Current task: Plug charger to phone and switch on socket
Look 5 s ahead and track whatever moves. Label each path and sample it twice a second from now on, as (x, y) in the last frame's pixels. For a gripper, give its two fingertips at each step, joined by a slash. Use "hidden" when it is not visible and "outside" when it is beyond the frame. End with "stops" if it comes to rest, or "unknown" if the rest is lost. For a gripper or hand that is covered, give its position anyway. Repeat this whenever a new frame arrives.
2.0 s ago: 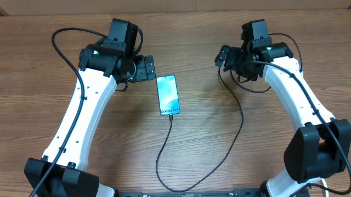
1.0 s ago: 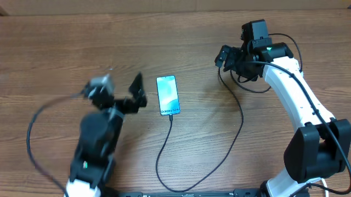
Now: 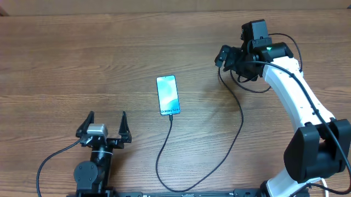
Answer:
robot's right gripper: (218, 61)/(241, 70) (218, 61)/(241, 70) (218, 61)/(241, 70) (218, 61)/(241, 70) (218, 61)/(241, 70) (218, 61)/(241, 70) (215, 51)/(238, 60) (209, 41)/(237, 47) (216, 67)/(244, 65) (231, 97)/(260, 90) (239, 111)/(267, 107)

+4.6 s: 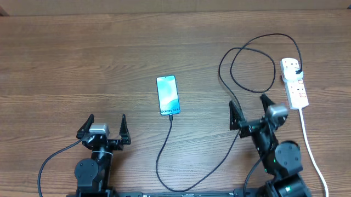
robot's right gripper: (233, 102)/(262, 95) (242, 111)/(270, 107) (246, 111)/(274, 109) (244, 113)/(273, 108) stops

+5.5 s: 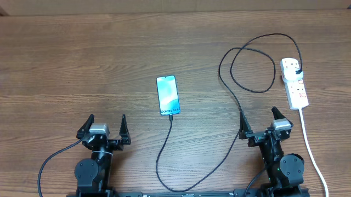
robot's right gripper: (243, 113)/(273, 108) (245, 113)/(275, 108) (251, 102)/(283, 100) (266, 60)/(299, 63) (329, 51)/(348, 70) (323, 47)/(337, 63) (315, 55)/(327, 73) (294, 57)/(309, 73) (294, 60)/(310, 76) (290, 63)/(305, 80) (289, 63)/(302, 79)

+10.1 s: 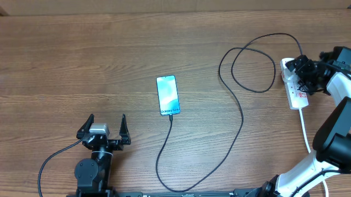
robot's right gripper: (287, 65)/(300, 81) (307, 53)/(327, 70) (288, 48)/(318, 55) (286, 52)/(315, 60) (266, 50)/(297, 49) (250, 87)/(280, 80) (248, 109)/(277, 102) (250, 112)/(279, 109) stops

